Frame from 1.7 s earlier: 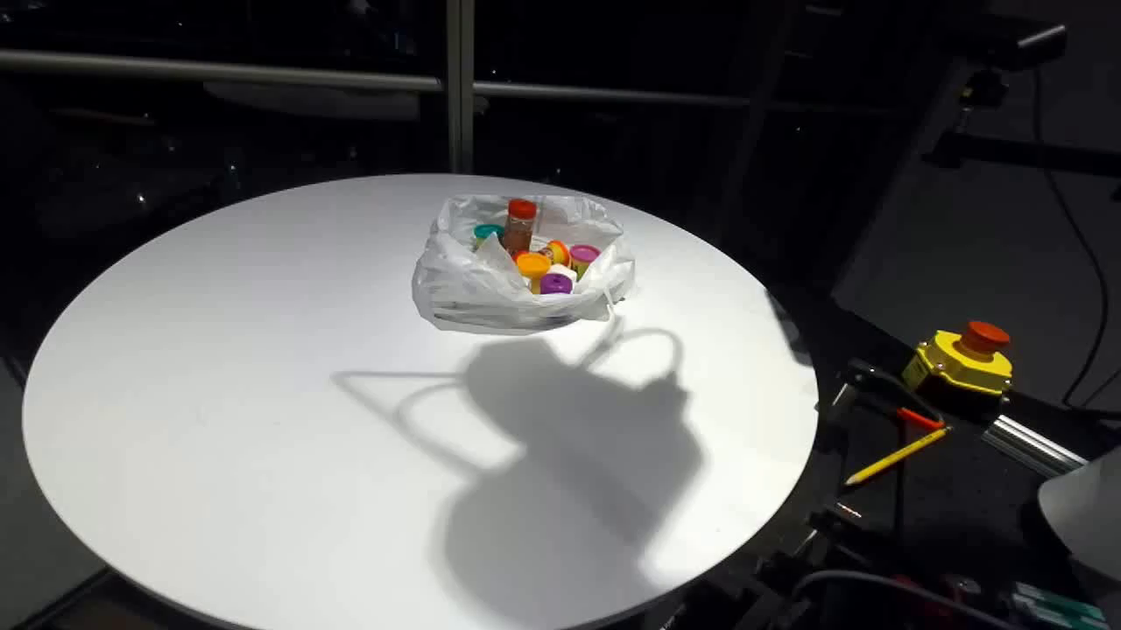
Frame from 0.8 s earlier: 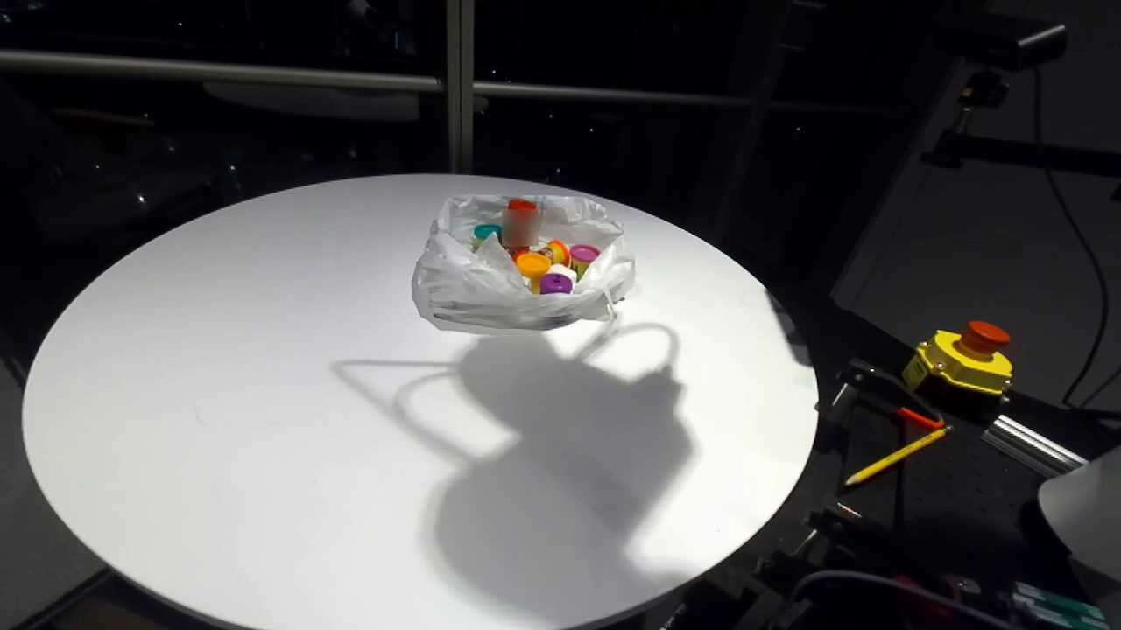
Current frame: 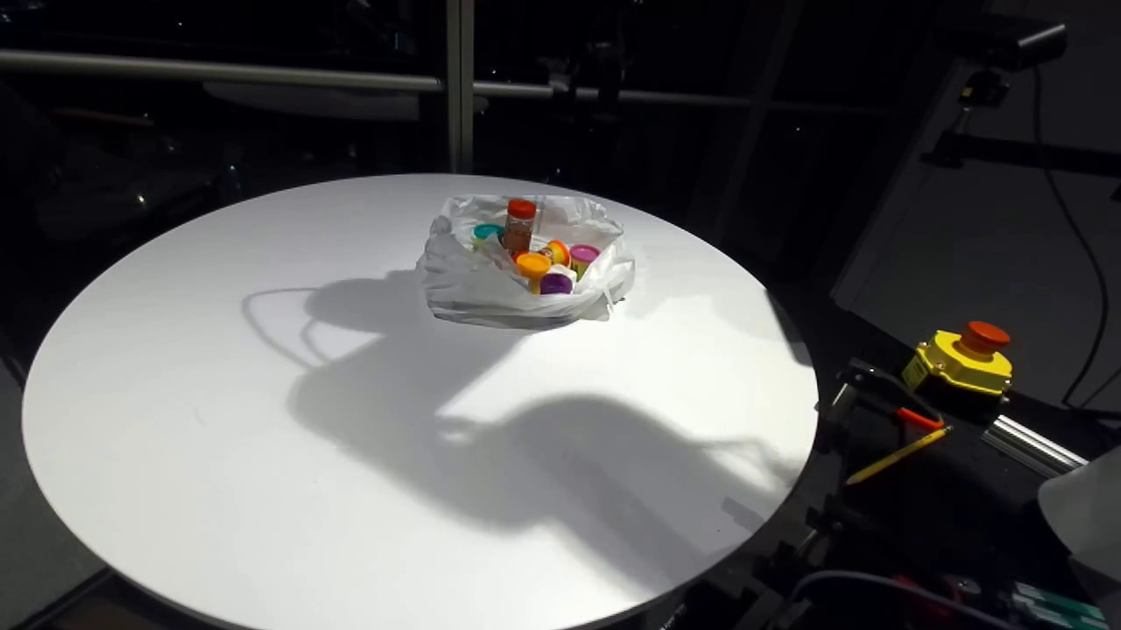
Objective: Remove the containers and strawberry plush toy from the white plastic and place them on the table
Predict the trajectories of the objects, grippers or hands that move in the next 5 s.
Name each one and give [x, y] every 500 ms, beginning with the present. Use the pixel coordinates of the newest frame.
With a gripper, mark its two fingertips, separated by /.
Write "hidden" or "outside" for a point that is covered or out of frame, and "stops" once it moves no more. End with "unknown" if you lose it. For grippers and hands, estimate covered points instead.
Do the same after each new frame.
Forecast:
spice jar with red lid: [518, 229] [518, 229] [518, 229] [518, 230] [517, 232] [515, 228] [527, 205] [573, 191] [636, 230] [700, 269] [689, 274]
gripper: [607, 107]/[568, 117] [572, 153]/[526, 169] [567, 168]/[523, 183] [557, 190]/[512, 204] [548, 200]/[506, 213] [535, 212]/[512, 218] [539, 172]/[512, 175] [605, 158]/[576, 161] [712, 232]/[680, 238] [732, 252]/[700, 253] [710, 236]/[680, 229]

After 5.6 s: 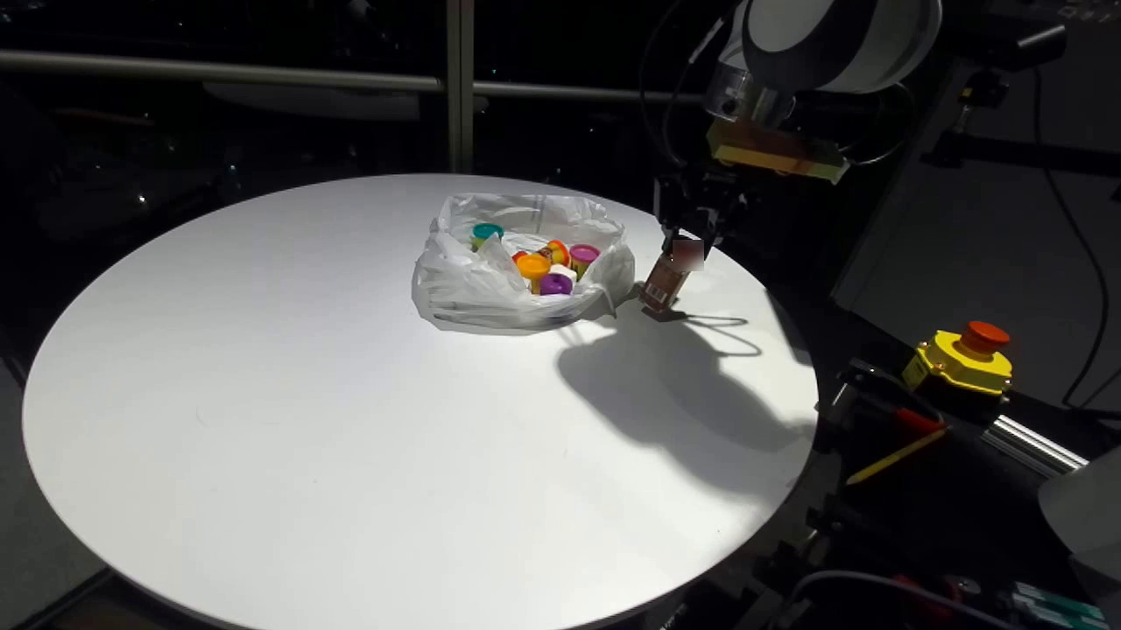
Play-Doh tub with teal lid: [489, 241] [489, 241] [489, 241] [489, 241] [489, 241] [489, 241] [489, 240] [489, 231] [489, 222] [530, 204] [584, 216]
gripper: [698, 257]/[668, 253] [708, 266]/[673, 266] [716, 198]/[659, 201] [634, 113]/[576, 117] [551, 184]/[497, 193] [527, 216]/[476, 226] [523, 221]/[474, 228] [518, 233]/[482, 238] [509, 213]/[483, 215] [539, 167]/[510, 169] [607, 195]/[580, 210]

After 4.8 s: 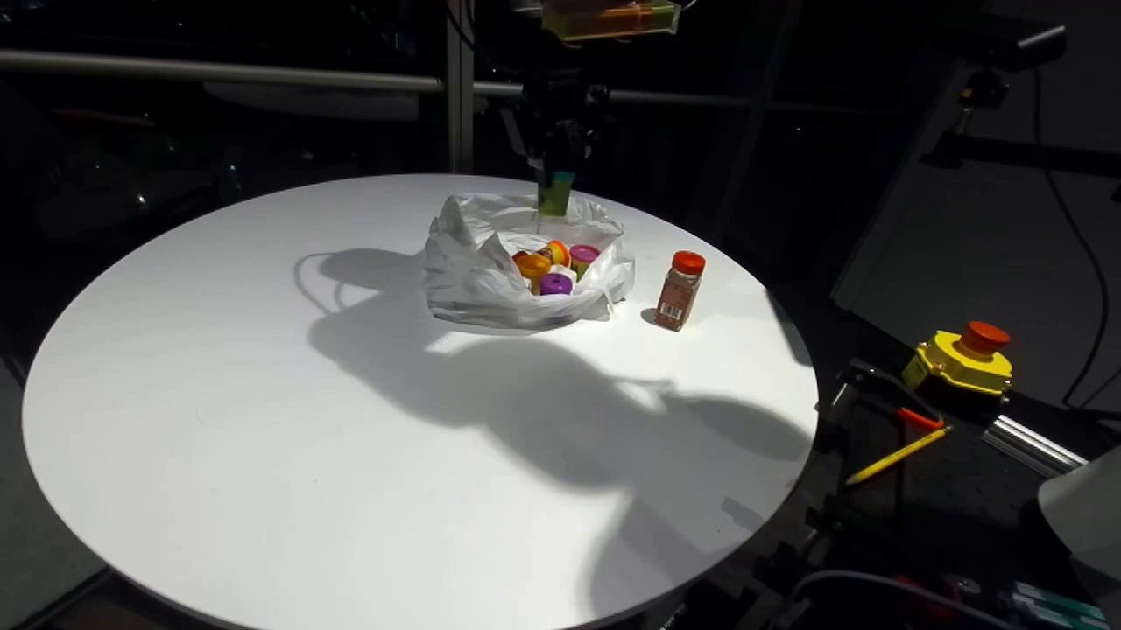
Play-Doh tub with teal lid: [555, 193] [619, 250] [652, 301] [647, 319] [643, 334] stops
gripper: [577, 176]/[548, 185] [646, 231]/[622, 253] [669, 278]/[647, 303] [660, 309]/[638, 330] [660, 273]/[613, 304] [620, 167]/[561, 174] [574, 186]/[519, 196] [565, 236]/[516, 254] [559, 257]/[510, 274] [552, 276]/[512, 289] [554, 274]/[529, 281]

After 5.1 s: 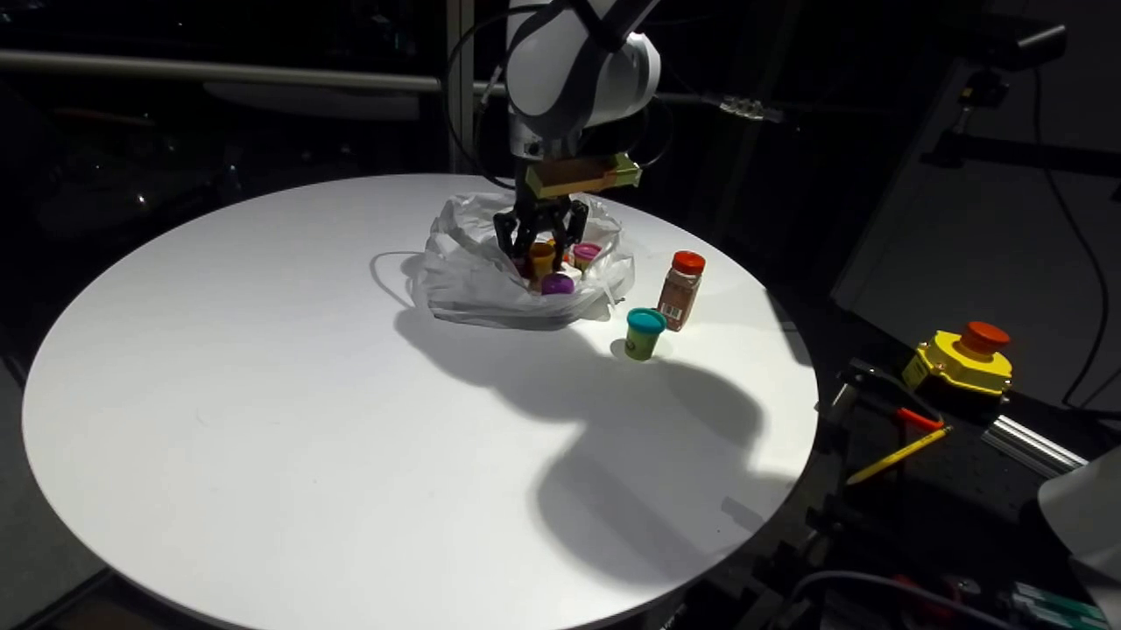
Play-Doh tub with light orange lid: [541, 264] [533, 226] [571, 288] [601, 343] [603, 360] stops
gripper: [555, 269]/[530, 276] [548, 230]/[520, 236] [596, 300]/[571, 319] [616, 342]/[598, 366] [616, 334]/[586, 372] [606, 209]/[557, 235] [579, 195]/[523, 203] [566, 228]/[507, 230] [556, 250]/[498, 244] [544, 260]/[488, 253] [538, 253]/[482, 244]

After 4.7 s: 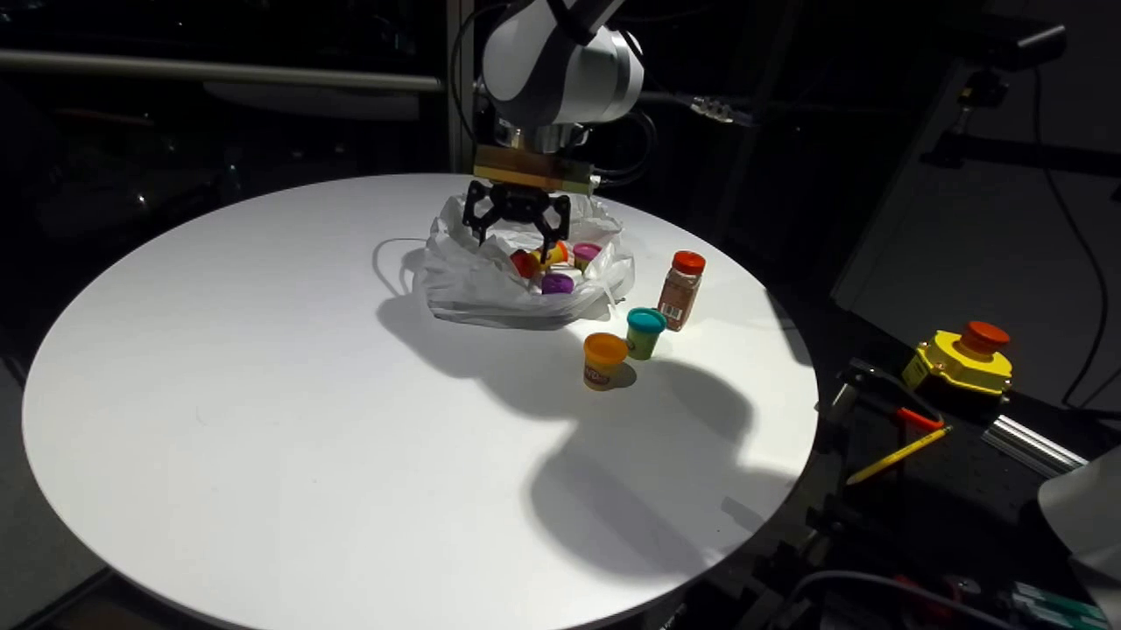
red strawberry plush toy: [518, 264] [518, 264] [518, 264] [520, 265] [521, 265] [521, 264] [524, 220] [519, 284] [528, 309] [537, 331] [545, 354]
gripper: [541, 260]/[485, 253] [541, 251]/[486, 241] [547, 259]/[493, 248] [552, 264]/[500, 252] [538, 269]/[511, 262] [537, 264]/[510, 256] [542, 222]/[510, 213] [538, 277]/[497, 276] [591, 308]/[559, 323] [582, 315]/[554, 332] [551, 334]/[519, 356]

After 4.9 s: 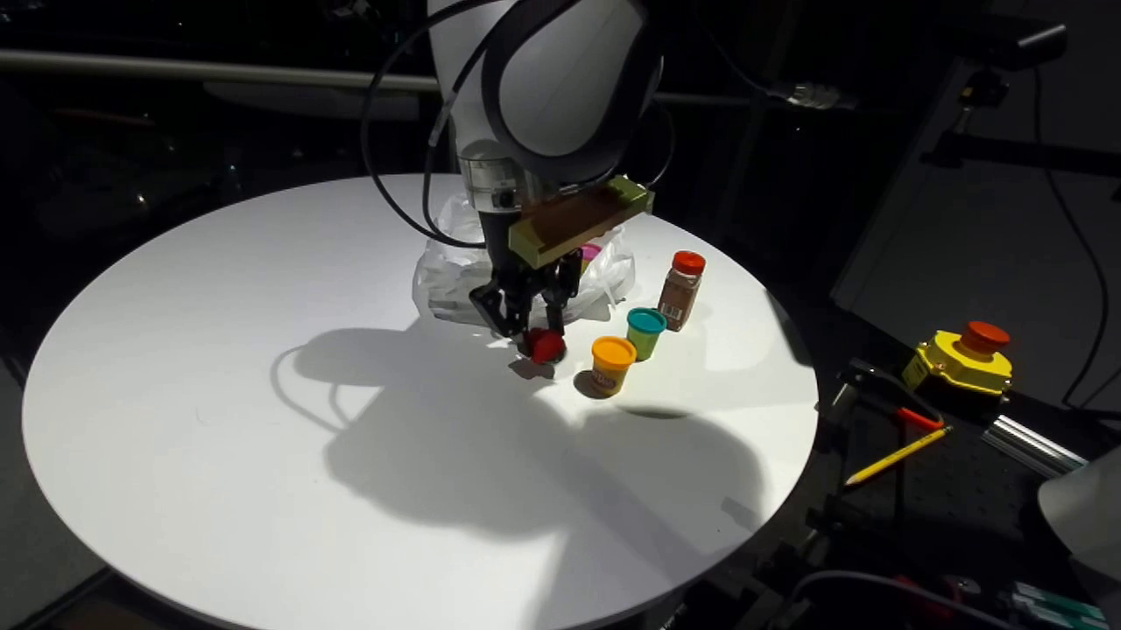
red strawberry plush toy: [545, 347] [548, 374] [542, 373] [538, 369] [542, 365] [536, 373] stops
gripper: [555, 333]/[528, 351] [544, 278]/[484, 301] [568, 220]/[506, 219] [567, 222]/[510, 211] [565, 237]/[513, 224] [563, 250]/[512, 238] [557, 261]/[525, 254] [548, 246]/[540, 244] [550, 231]/[546, 230] [577, 240]/[542, 238] [582, 223]/[530, 220]

